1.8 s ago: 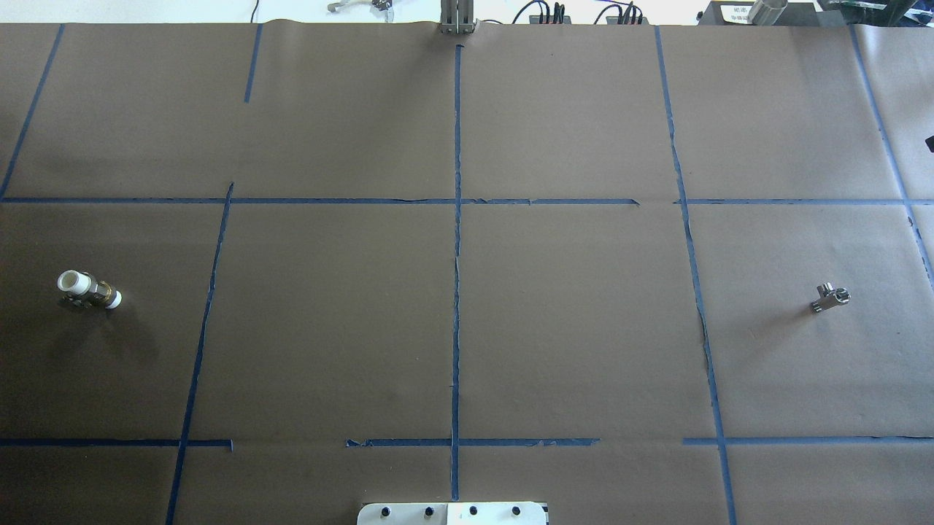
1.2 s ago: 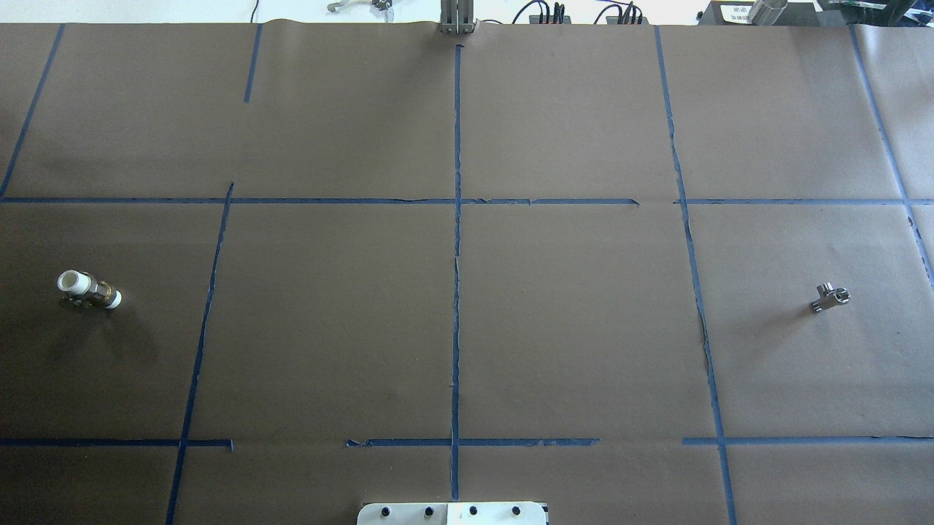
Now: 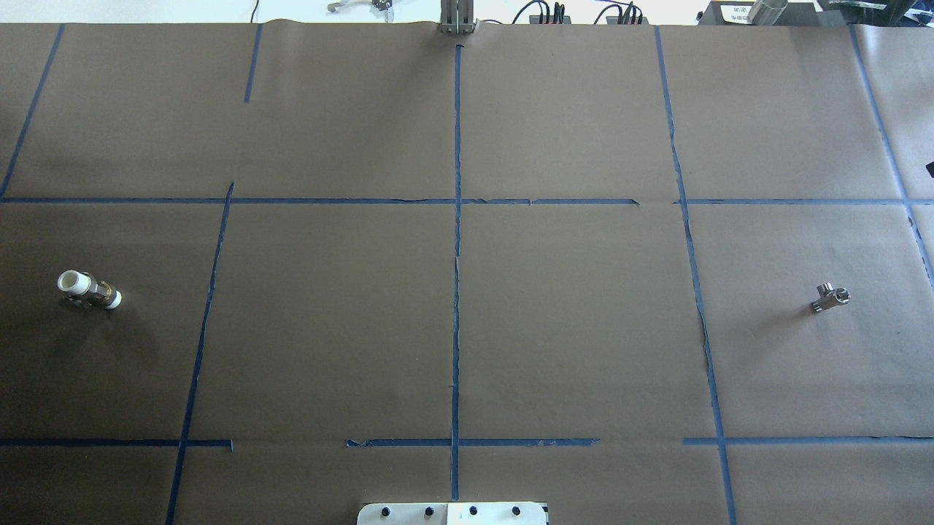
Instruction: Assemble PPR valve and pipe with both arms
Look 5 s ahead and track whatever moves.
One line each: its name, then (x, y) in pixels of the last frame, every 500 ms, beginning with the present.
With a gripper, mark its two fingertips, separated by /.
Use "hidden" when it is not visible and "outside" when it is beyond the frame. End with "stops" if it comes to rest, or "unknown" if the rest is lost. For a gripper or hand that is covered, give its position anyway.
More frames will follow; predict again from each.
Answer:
white PPR valve with metal body: (89, 290) (89, 290) (89, 290) (89, 290) (99, 285) (130, 268) (162, 250) (304, 256) (423, 264) (453, 274) (456, 277)
robot's left gripper: outside outside/(18, 243) (32, 270)/(87, 269) (42, 279)/(99, 281) (49, 282)/(94, 283) (68, 282)/(89, 283) (138, 246)/(159, 246) (309, 248)/(331, 247) (415, 254)/(437, 254) (444, 267)/(465, 267) (445, 272)/(467, 273)
robot's right gripper: (927, 173)/outside (922, 172)/outside (919, 173)/outside (918, 175)/outside (918, 175)/outside (918, 175)/outside (918, 176)/outside (917, 176)/outside (907, 178)/outside stops

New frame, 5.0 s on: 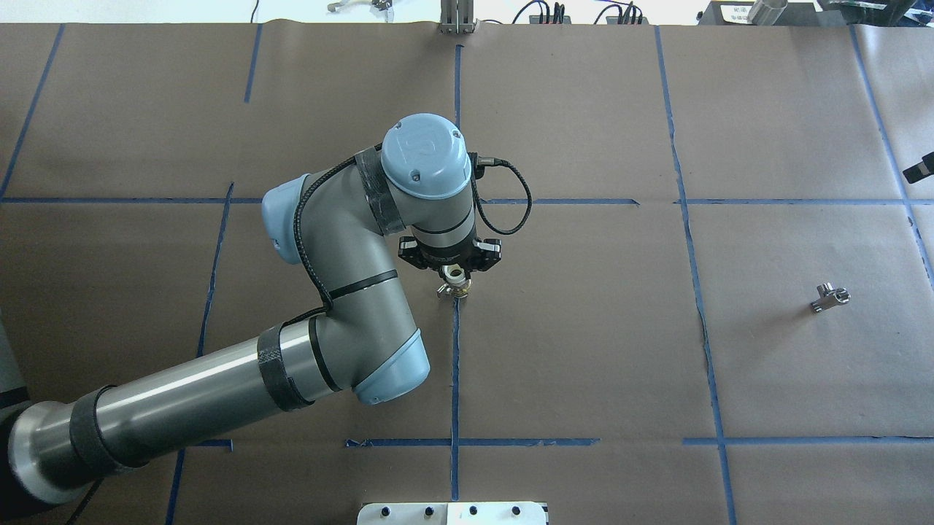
small chrome pipe fitting: (829, 298) (829, 298) (829, 298) (829, 298) (829, 298) (829, 298) (829, 298) (829, 298) (829, 298) (800, 273) (698, 260)
robot's left gripper: (445, 272)/(467, 273) (444, 270)/(466, 271) (440, 269)/(469, 270) (434, 267)/(479, 267) (410, 257)/(464, 256) (382, 242)/(438, 238) (372, 240)/(427, 237) (369, 242)/(425, 239) (369, 242)/(424, 239) (367, 238)/(422, 235) (333, 248)/(388, 245)
robot's right gripper: (904, 179)/outside (903, 180)/outside (898, 182)/outside (885, 180)/(928, 174) (828, 220)/(879, 218) (823, 275)/(873, 271) (816, 294)/(864, 289) (811, 299)/(850, 296) (818, 300)/(833, 298) (786, 276)/(801, 275) (652, 221)/(668, 225)

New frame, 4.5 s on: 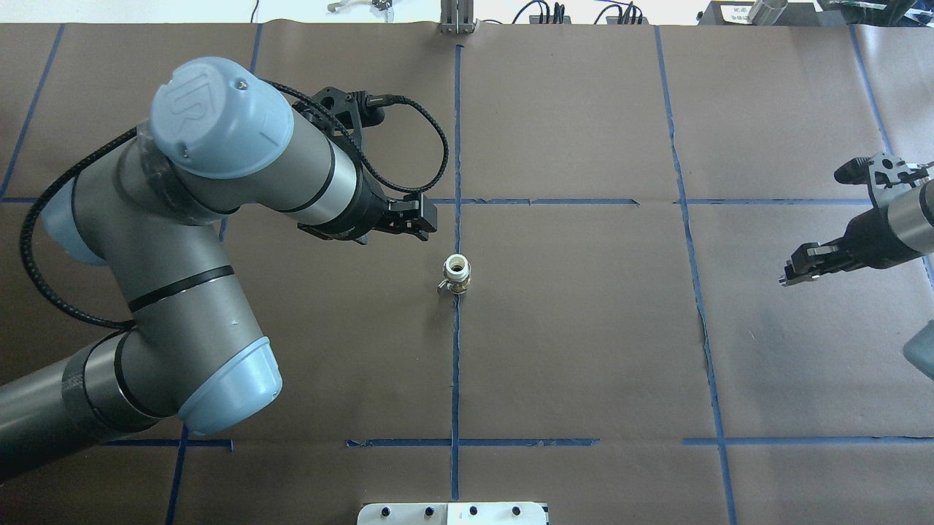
small chrome pipe fitting: (798, 271) (690, 259) (582, 247) (474, 235) (460, 248) (458, 250) (458, 254) stops
robot's left gripper: (366, 238)/(421, 235) (330, 249)/(385, 246) (299, 262)/(353, 260) (292, 266)/(345, 264) stops
robot's right gripper: (780, 272)/(795, 271) (640, 219)/(657, 224) (502, 216)/(520, 224) (461, 233)/(479, 242) (451, 245)/(469, 253) (449, 248)/(466, 256) (450, 251)/(467, 259) (450, 255)/(467, 262) (452, 257)/(469, 265) (449, 258)/(474, 268) (441, 253)/(479, 269)

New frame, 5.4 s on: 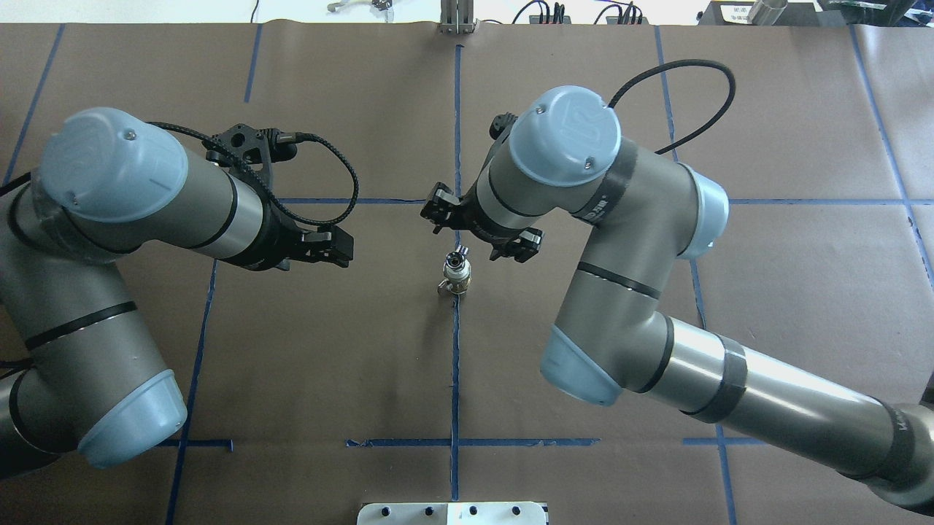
robot's left gripper: (291, 262)/(344, 259) (248, 251)/(301, 251) (109, 223)/(160, 234) outside/(14, 215) outside outside outside outside outside outside outside
robot's right gripper: (442, 231)/(495, 255) (552, 203)/(608, 232) (684, 187)/(744, 202) (839, 181)/(898, 186) outside outside outside outside outside stops

